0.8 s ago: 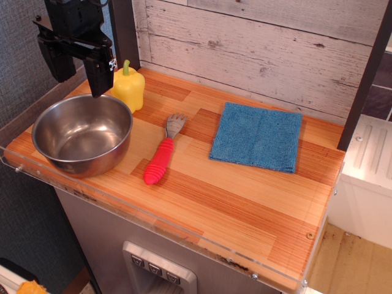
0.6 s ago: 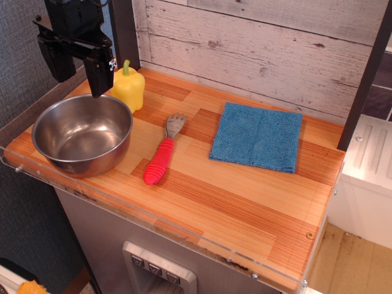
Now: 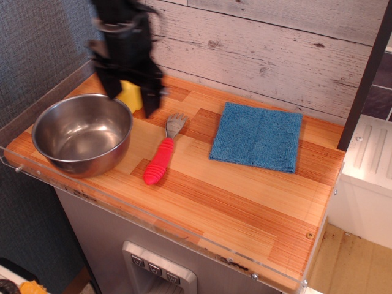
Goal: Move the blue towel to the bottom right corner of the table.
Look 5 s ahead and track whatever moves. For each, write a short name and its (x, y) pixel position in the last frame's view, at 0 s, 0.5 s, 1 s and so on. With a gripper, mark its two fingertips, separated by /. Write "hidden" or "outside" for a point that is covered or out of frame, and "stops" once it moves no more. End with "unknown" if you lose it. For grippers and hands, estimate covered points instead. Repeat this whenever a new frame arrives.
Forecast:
blue towel: (257, 137) (257, 137) (257, 137) (257, 137) (256, 138) (249, 162) (237, 212) stops
black robot gripper: (114, 97)/(149, 115) (177, 92)/(213, 106) (225, 98)/(262, 111) (235, 117)/(271, 134) (234, 130)/(269, 147) (224, 153)/(259, 173) (213, 196)/(247, 226) (214, 155)/(251, 184) (209, 119)/(247, 145) (196, 110)/(237, 133) (189, 115)/(233, 135)

